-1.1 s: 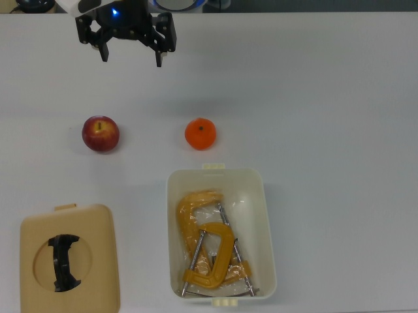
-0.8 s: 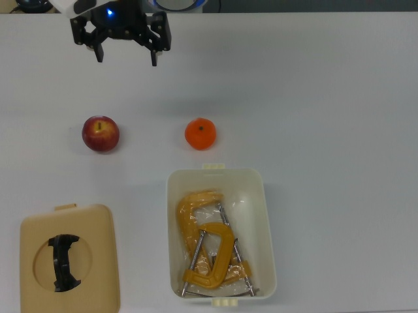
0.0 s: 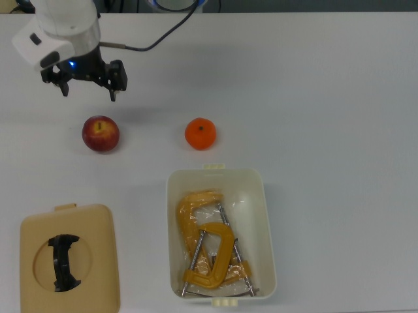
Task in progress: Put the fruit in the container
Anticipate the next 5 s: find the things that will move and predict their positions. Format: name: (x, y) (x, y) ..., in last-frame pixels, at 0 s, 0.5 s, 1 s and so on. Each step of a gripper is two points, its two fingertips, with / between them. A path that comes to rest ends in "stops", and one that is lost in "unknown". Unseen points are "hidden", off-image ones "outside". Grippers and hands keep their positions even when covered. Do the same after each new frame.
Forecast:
red apple: (101, 134) (101, 134) (97, 134) (97, 135) (93, 139) (133, 161) (190, 194) (204, 248) (202, 276) stops
gripper: (70, 93)/(113, 98) (74, 112)/(115, 117) (76, 124)/(115, 130) (83, 129)/(118, 136) (79, 131)/(115, 140) (114, 146)/(150, 161) (181, 163)/(217, 178) (178, 155)/(221, 168) (186, 117)/(227, 120) (191, 120)/(228, 120) (183, 132)/(216, 134)

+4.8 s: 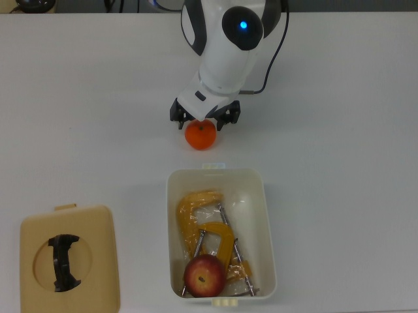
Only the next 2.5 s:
orange: (201, 134) (201, 134) (218, 130) (195, 207) (190, 228) (190, 230)
gripper: (184, 127)/(219, 129) (187, 132)/(218, 135) (202, 128)/(239, 135) (182, 165)/(220, 182) (182, 158)/(224, 174) (163, 123)/(206, 129)

